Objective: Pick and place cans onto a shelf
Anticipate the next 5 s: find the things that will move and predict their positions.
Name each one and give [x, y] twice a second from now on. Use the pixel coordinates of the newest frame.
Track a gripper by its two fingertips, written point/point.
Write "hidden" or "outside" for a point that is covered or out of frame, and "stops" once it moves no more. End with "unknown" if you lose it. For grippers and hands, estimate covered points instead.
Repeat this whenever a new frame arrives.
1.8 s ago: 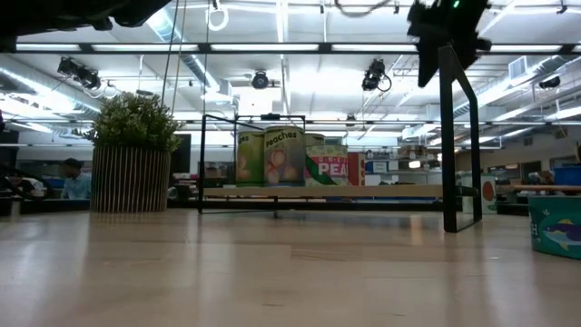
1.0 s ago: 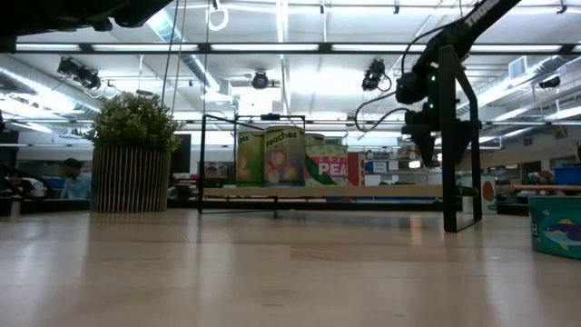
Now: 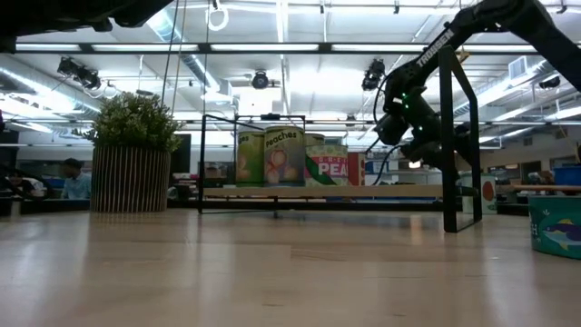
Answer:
white vegetable can: [478, 193] [478, 193] [478, 193] [477, 193] [475, 193] [475, 193] [475, 193] [475, 193] [475, 193] [475, 193] [498, 192]
robot's left gripper: outside outside outside outside outside [176, 0]/outside [176, 1]/outside [176, 1]/outside [176, 1]/outside [177, 9]/outside [177, 9]/outside
robot's right gripper: [458, 177]/[476, 165] [457, 183]/[474, 170] [455, 185]/[474, 173] [449, 183]/[470, 173] [426, 164]/[447, 157] [449, 178]/[469, 167] [452, 184]/[474, 170] [456, 188]/[477, 175] [460, 184]/[477, 173] [458, 204]/[482, 193] [481, 210]/[499, 198]

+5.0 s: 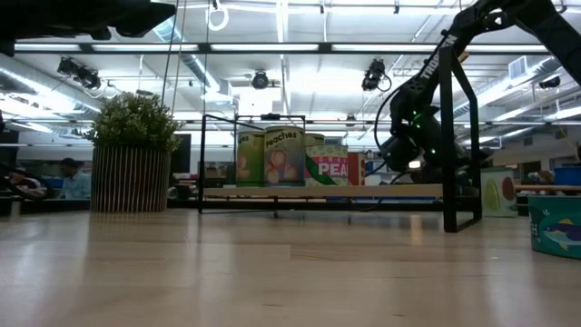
white vegetable can: [498, 192] [497, 192] [497, 192] [497, 192] [497, 192] [495, 192] [484, 191] [453, 174] [415, 120] [389, 102] [374, 108]
robot's right gripper: [481, 210]/[499, 198] [472, 212]/[486, 202] [459, 176]/[471, 164] [458, 161]/[479, 151] [469, 168]/[498, 157] [474, 180]/[505, 170] [474, 197]/[503, 191] [435, 181]/[456, 181] [391, 110]/[407, 118] [387, 111]/[400, 122] [373, 105]/[365, 114]

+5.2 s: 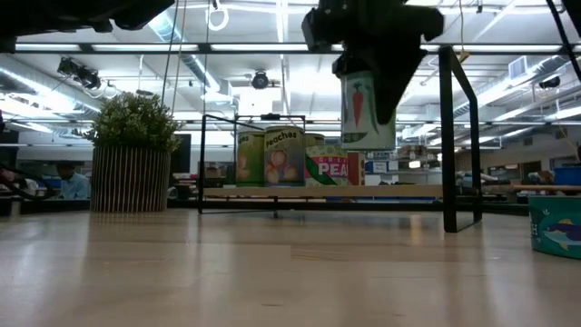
white vegetable can: [369, 111] [367, 102] [346, 87] [330, 78] [337, 90] [345, 103] [350, 118] [354, 134] [359, 138] [366, 153] [364, 153]
robot's right gripper: [384, 122]/[363, 125] [396, 125]/[361, 128] [387, 130]/[347, 132] [353, 90]/[322, 87] [370, 106]/[329, 102] [367, 124]/[321, 117] [377, 127]/[331, 125] [379, 144]/[336, 143] [387, 143]/[338, 144] [388, 143]/[337, 142] [372, 108]/[327, 105]

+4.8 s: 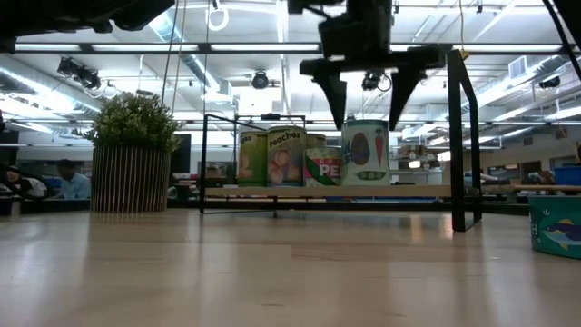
short teal fish can: [570, 227] [570, 227] [570, 227] [570, 227] [568, 222] [502, 185] [348, 121] [381, 140] [408, 155] [410, 157] [405, 148]
robot's right gripper: [391, 132]/[341, 131] [344, 79]/[299, 74] [445, 61]/[352, 87] outside/[470, 174] outside/[536, 222] [550, 193]/[439, 184] [363, 137]/[320, 130] [415, 166]/[362, 163] [436, 160]/[386, 160] [436, 162]/[395, 164] [408, 156]/[404, 155]

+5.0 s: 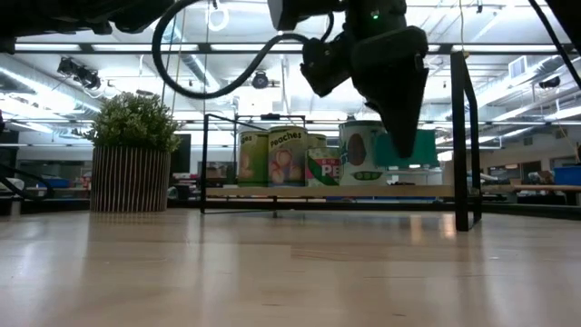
short teal fish can: [405, 148] [399, 131] [411, 151] [420, 169] stops
robot's left gripper: [176, 2]/outside [176, 4]/outside [176, 4]/outside [176, 4]/outside [176, 4]/outside [176, 4]/outside [176, 2]/outside [176, 0]/outside [164, 3]/outside [152, 7]/outside [150, 26]/outside
robot's right gripper: [408, 156]/[404, 155] [399, 138]/[402, 140] [405, 157]/[419, 160] [413, 169]/[426, 172] [401, 137]/[417, 144] [388, 47]/[395, 70] outside outside/[414, 1] outside/[437, 17] [484, 8]/[454, 34] outside/[485, 15]

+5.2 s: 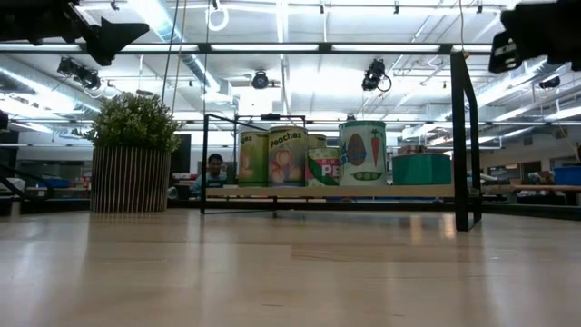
robot's left gripper: [150, 27]/outside [151, 40]/[141, 8] [152, 47]/[141, 15] [149, 63]/[149, 35] [145, 94]/[152, 72] [160, 74]/[154, 53] [158, 91]/[159, 78] stops
robot's right gripper: [516, 6]/[500, 14] [492, 61]/[492, 61] [478, 75]/[478, 75] [463, 111]/[463, 111] [461, 105]/[460, 105] [458, 92]/[457, 93] stops

